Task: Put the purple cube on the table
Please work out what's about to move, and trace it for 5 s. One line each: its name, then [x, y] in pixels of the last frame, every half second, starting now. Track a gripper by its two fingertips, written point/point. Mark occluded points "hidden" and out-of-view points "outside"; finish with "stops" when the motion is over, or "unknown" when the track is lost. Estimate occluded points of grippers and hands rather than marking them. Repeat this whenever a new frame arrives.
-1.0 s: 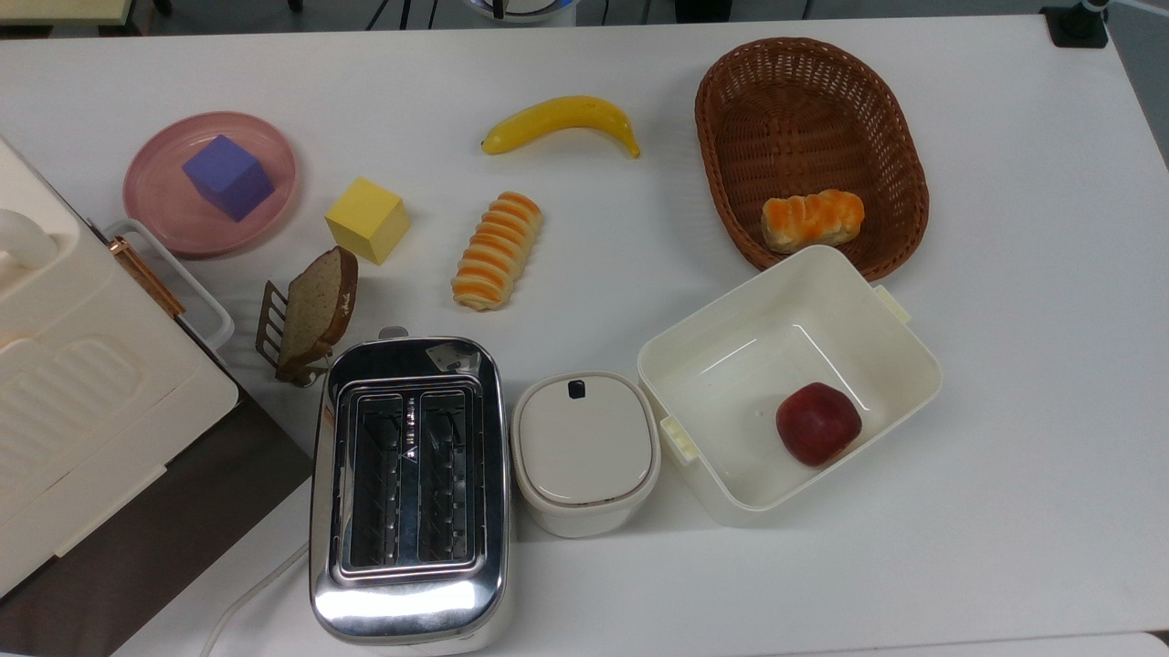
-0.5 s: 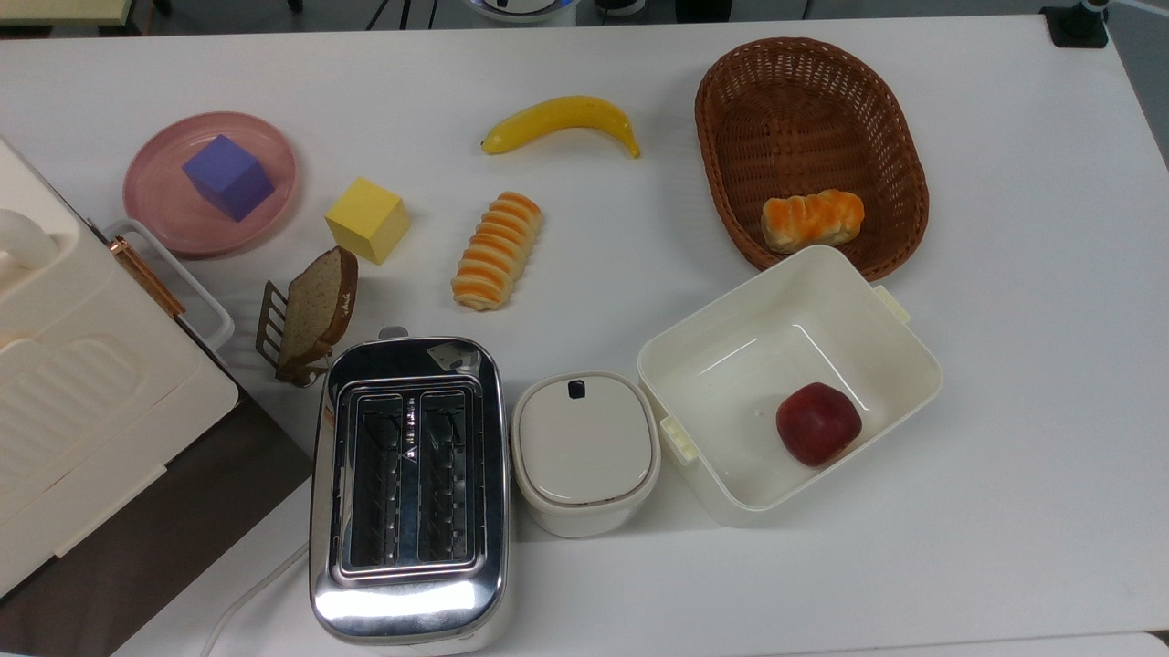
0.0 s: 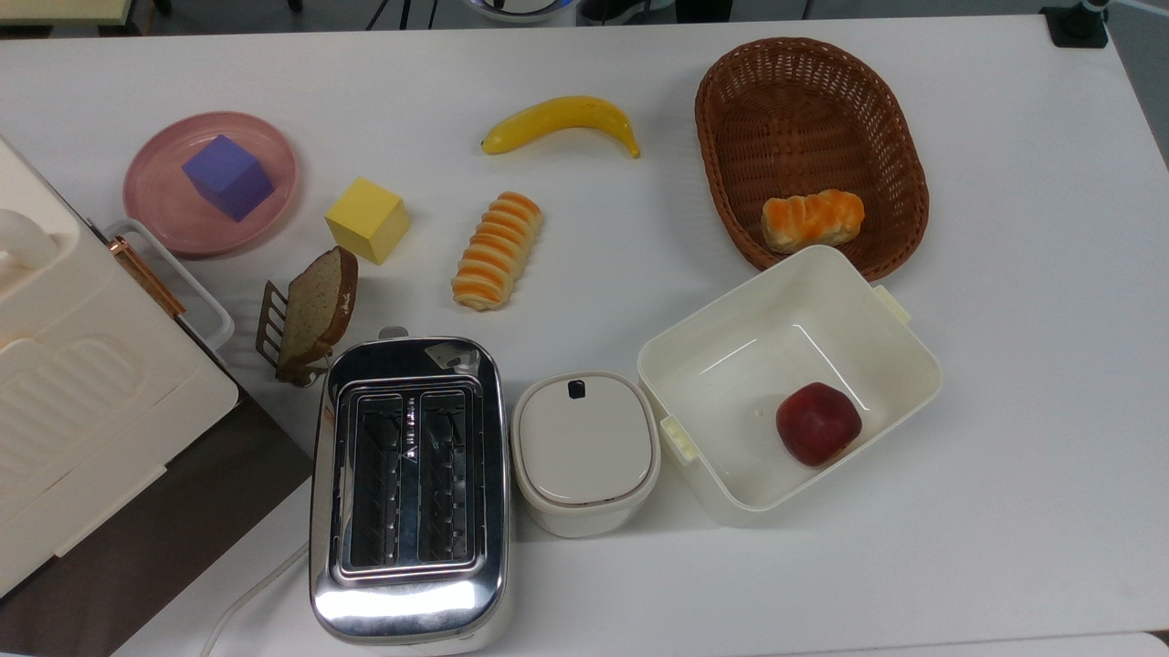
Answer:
robot gripper: outside [247, 29]/[340, 62] [157, 67]/[230, 113] [154, 95]/[219, 143] [163, 123]/[231, 169] [165, 140]/[231, 183] [172, 147]/[239, 192] [169, 145]/[238, 190] [168, 144]/[237, 189] [183, 165]/[246, 208] [181, 168]/[234, 205]

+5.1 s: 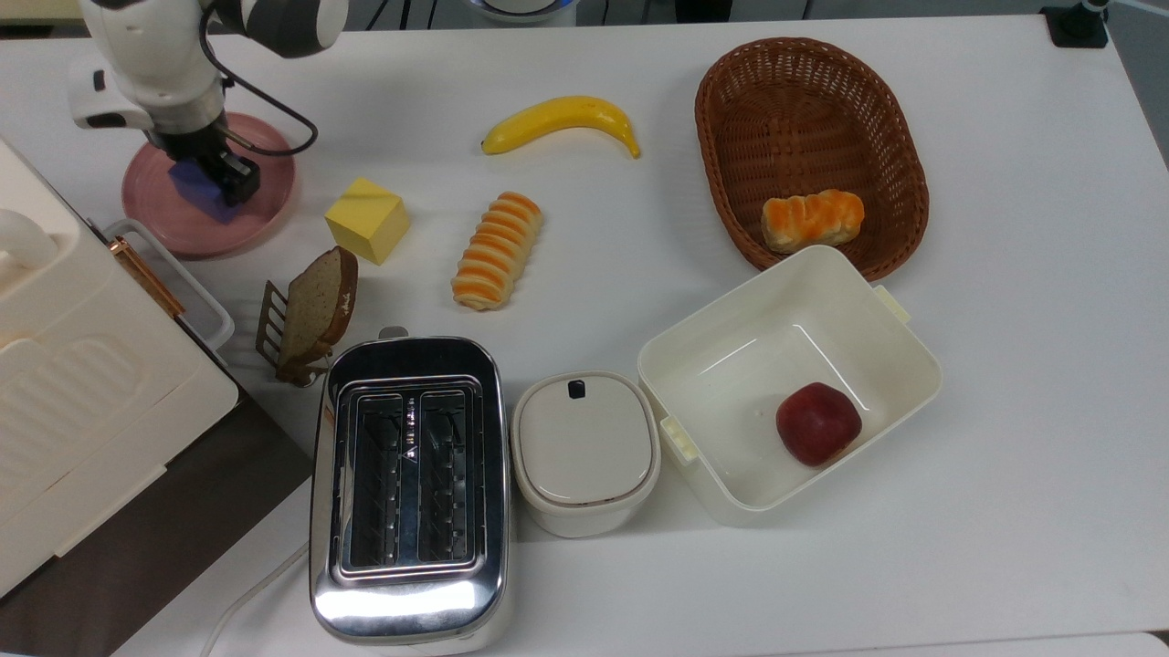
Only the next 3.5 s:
purple cube: [212, 183] [274, 133] [365, 134] [418, 147] [423, 170] [411, 145] stops
robot gripper: [181, 168]/[232, 204] [242, 113]/[302, 154] [332, 115]/[394, 154] [380, 123]/[447, 156] [368, 110]/[449, 143] [330, 51]/[425, 92] outside outside

